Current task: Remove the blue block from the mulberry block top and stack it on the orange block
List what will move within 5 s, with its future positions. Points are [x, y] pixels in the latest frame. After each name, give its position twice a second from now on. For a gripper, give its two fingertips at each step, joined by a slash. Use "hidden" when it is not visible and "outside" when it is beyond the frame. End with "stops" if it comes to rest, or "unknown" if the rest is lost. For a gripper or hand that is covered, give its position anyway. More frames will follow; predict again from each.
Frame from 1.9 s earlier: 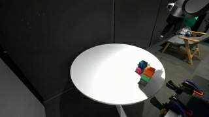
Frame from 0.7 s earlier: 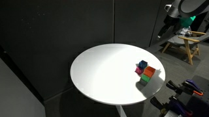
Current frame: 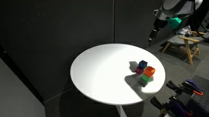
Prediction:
gripper: [154, 39]/[150, 42] [150, 42]/[146, 46] [149, 46]/[144, 49] [150, 48]/[144, 51] [149, 50]/[143, 53] [148, 51]/[142, 55] [148, 52]/[142, 55] [148, 54]/[142, 57] [147, 55]/[141, 59] [147, 57]/[141, 61] [147, 58]/[141, 62]

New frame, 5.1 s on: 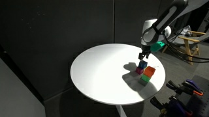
blue block: [143, 65] [143, 65] [143, 65] [143, 65] [143, 65] [144, 64] [145, 62] [146, 60] [148, 56] [151, 54] [153, 54]
gripper: [147, 58]/[141, 62] [147, 60]/[142, 63] [147, 61]/[142, 65] [147, 62]/[142, 66] [146, 62]/[141, 65] [145, 63]/[142, 66] [146, 62]/[143, 65] [147, 59]/[144, 61] [150, 55]/[147, 57] [153, 53]/[150, 56] [154, 53]/[152, 56]

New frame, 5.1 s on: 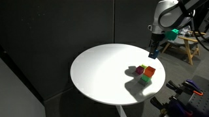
blue block: [153, 54] [153, 55] [152, 57] [151, 59] [151, 62] [152, 64] [153, 65] [153, 65] stops
gripper: [154, 53]/[152, 56] [154, 54]/[153, 56] [153, 56]/[151, 58] [151, 58]/[149, 61] [152, 61]/[150, 64] [154, 63]/[151, 66] [154, 63]/[152, 67] stops

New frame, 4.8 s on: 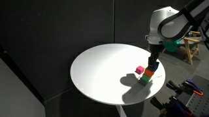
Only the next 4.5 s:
gripper: [154, 65]/[152, 68] [155, 63]/[151, 68] [156, 62]/[151, 68] [155, 61]/[151, 67] [155, 61]/[151, 67] [155, 61]/[152, 67] [156, 59]/[152, 65] [158, 56]/[154, 62] [161, 52]/[156, 57] [166, 48]/[160, 53]

